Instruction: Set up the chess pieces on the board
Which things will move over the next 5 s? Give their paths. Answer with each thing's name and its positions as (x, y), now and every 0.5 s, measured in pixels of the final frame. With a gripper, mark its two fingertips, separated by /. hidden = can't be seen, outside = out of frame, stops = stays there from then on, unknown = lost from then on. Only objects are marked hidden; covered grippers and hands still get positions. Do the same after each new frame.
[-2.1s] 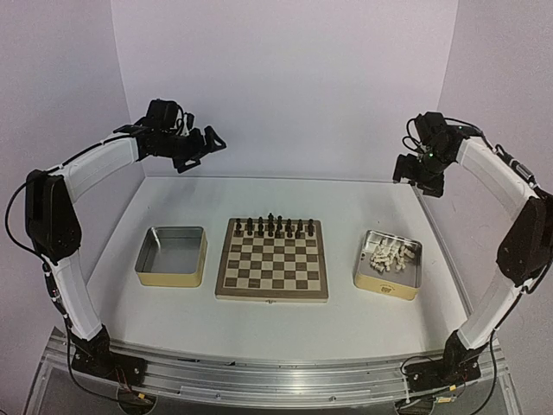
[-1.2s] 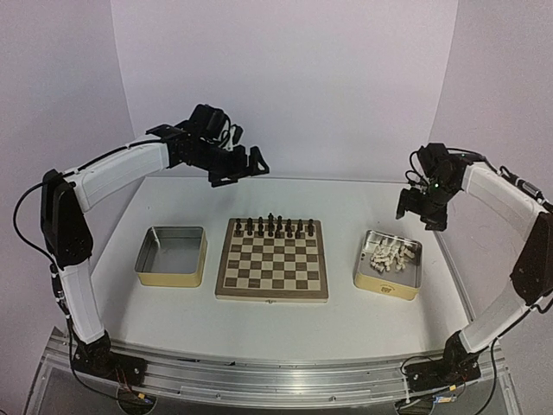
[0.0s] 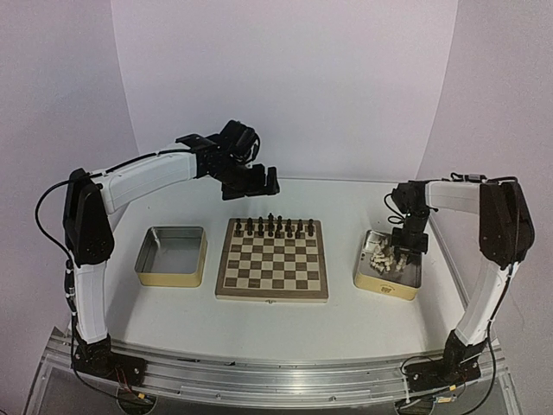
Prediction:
white chess pawn: (402, 262) (400, 263) (399, 257) (391, 243) (301, 250) (257, 257) (269, 256) (285, 255) (279, 265) stops
robot's left gripper: (244, 195)/(277, 191) (245, 196)/(278, 191) (244, 195)/(277, 191) (236, 187)/(270, 183) (180, 201)/(212, 193) (175, 207)/(208, 198) (208, 241)/(237, 230) (211, 224)/(237, 217) (206, 221)/(233, 214) stops
robot's right gripper: (398, 261)/(407, 262) (399, 260)/(404, 261) (402, 259)/(404, 260) (392, 234)/(395, 235) (300, 234)/(303, 234) (251, 256)/(254, 255) (280, 261)/(283, 260) (283, 247)/(286, 247) (280, 261)/(283, 261) (278, 264)/(282, 263) (274, 263)/(286, 260)

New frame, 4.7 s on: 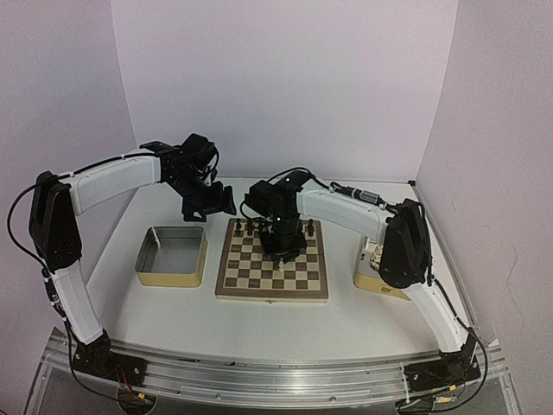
white chess pawn: (282, 265) (282, 265) (282, 265) (282, 265) (282, 265) (282, 265) (279, 263) (275, 262) (245, 261) (233, 264) (233, 267)
robot's left gripper: (206, 220)/(235, 213) (205, 216)/(237, 208) (246, 235)/(282, 234) (268, 265)/(294, 268) (275, 265)/(287, 266) (275, 270)/(285, 271) (280, 266)/(288, 267) (275, 262)/(278, 262) (233, 265)/(236, 266) stops
robot's right gripper: (276, 263)/(285, 262) (274, 258)/(289, 255) (351, 197)/(382, 199) (373, 196)/(398, 198) (366, 196)/(391, 197) (365, 195)/(389, 196) (364, 195)/(388, 197) (361, 197)/(383, 198) (355, 196)/(377, 197) stops

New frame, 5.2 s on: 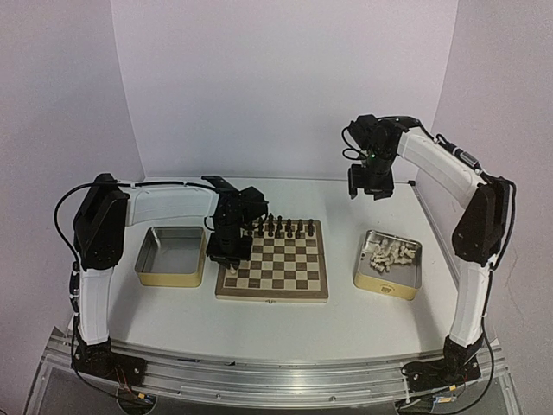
white chess rook: (378, 267) (378, 267) (378, 267) (378, 267) (378, 267) (378, 267) (378, 267) (378, 267) (378, 267) (378, 266) (379, 248)
robot's left gripper: (231, 268)/(234, 268) (231, 268)/(234, 269) (230, 269)/(233, 270) (225, 271)/(236, 273) (224, 257)/(245, 261) (252, 221)/(275, 221) (260, 224)/(286, 224) (262, 225)/(288, 225) (262, 226)/(289, 226) (266, 228)/(293, 226) (278, 219)/(301, 210)
robot's right gripper: (352, 196)/(374, 198) (352, 196)/(373, 198) (351, 196)/(373, 197) (350, 196)/(372, 197) (349, 197)/(372, 198) (384, 240)/(406, 242) (382, 258)/(396, 261) (380, 266)/(387, 266) (375, 267)/(382, 266) (379, 267)/(381, 267) (385, 250)/(388, 250)

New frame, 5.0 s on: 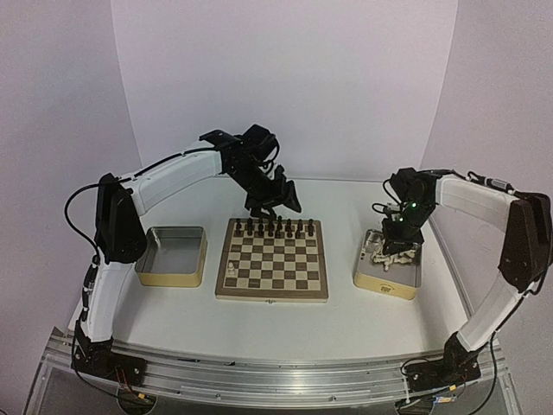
white chess rook: (382, 249) (338, 231) (319, 232) (313, 227) (311, 229) (310, 231) (302, 243) (269, 270) (239, 279) (237, 275) (228, 281)
robot's left gripper: (277, 219)/(300, 211) (290, 220)/(309, 205) (299, 223)/(311, 206) (299, 233)/(308, 220) (305, 235)/(311, 227) (310, 230)/(311, 229) (296, 236)/(298, 235) (267, 257)/(268, 256) (236, 277)/(238, 277) (235, 275)/(237, 275) (228, 277)/(230, 277)
robot's right gripper: (385, 252)/(388, 253) (343, 239)/(346, 239) (325, 240)/(328, 240) (319, 237)/(322, 236) (316, 237)/(319, 237) (316, 238)/(320, 237) (321, 237)/(337, 234) (345, 208)/(364, 208) (340, 205)/(359, 205) (338, 204)/(357, 205) (336, 206)/(354, 206)

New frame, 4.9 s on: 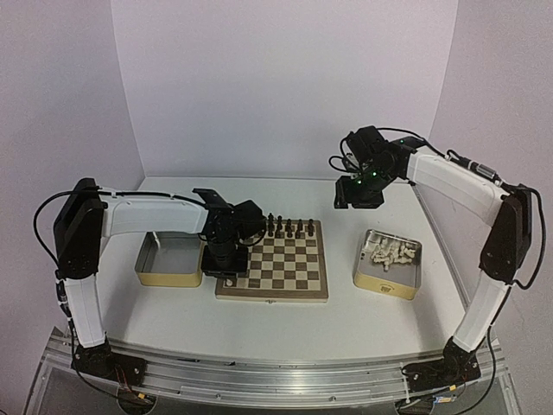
robot's left gripper: (228, 278)/(230, 278) (229, 276)/(231, 277) (229, 278)/(230, 278) (228, 279)/(230, 279) (229, 278)/(231, 278) (229, 277)/(231, 277) (229, 277)/(231, 277) (225, 279)/(234, 280) (222, 269)/(245, 269) (267, 214)/(292, 211) (291, 233)/(318, 230)
robot's right gripper: (336, 206)/(354, 206) (336, 206)/(354, 206) (336, 206)/(354, 206) (336, 206)/(354, 206) (336, 206)/(354, 206) (334, 206)/(352, 206) (334, 206)/(351, 206) (334, 206)/(351, 207) (335, 206)/(353, 206) (393, 228)/(409, 233) (394, 248)/(405, 252)

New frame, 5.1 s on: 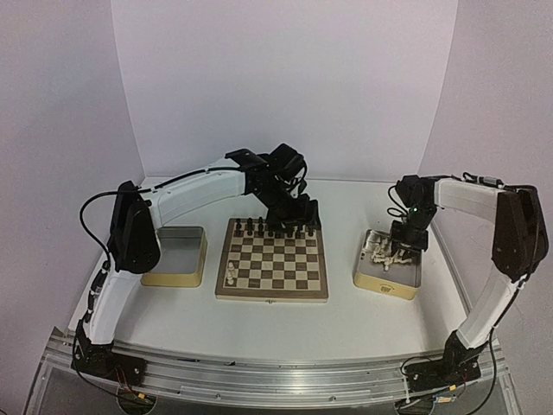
white chess pawn: (387, 265) (387, 265) (388, 266) (375, 258) (355, 247) (338, 240) (327, 239) (325, 237) (322, 237) (314, 244) (307, 250)
robot's left gripper: (292, 232)/(318, 228) (292, 228)/(318, 223) (293, 226)/(318, 221) (292, 223)/(316, 216) (294, 220)/(318, 210) (301, 229)/(319, 214) (311, 235)/(323, 219) (316, 235)/(323, 222) (318, 232)/(321, 225) (316, 233)/(319, 227) (292, 232)/(297, 225)
robot's right gripper: (392, 254)/(402, 258) (383, 265)/(391, 267) (387, 268)/(390, 269) (388, 258)/(390, 259) (363, 241)/(365, 242) (331, 239)/(333, 239) (324, 237)/(326, 237) (321, 234)/(323, 234) (320, 235)/(322, 235) (319, 235)/(321, 236) (305, 247)/(307, 247)

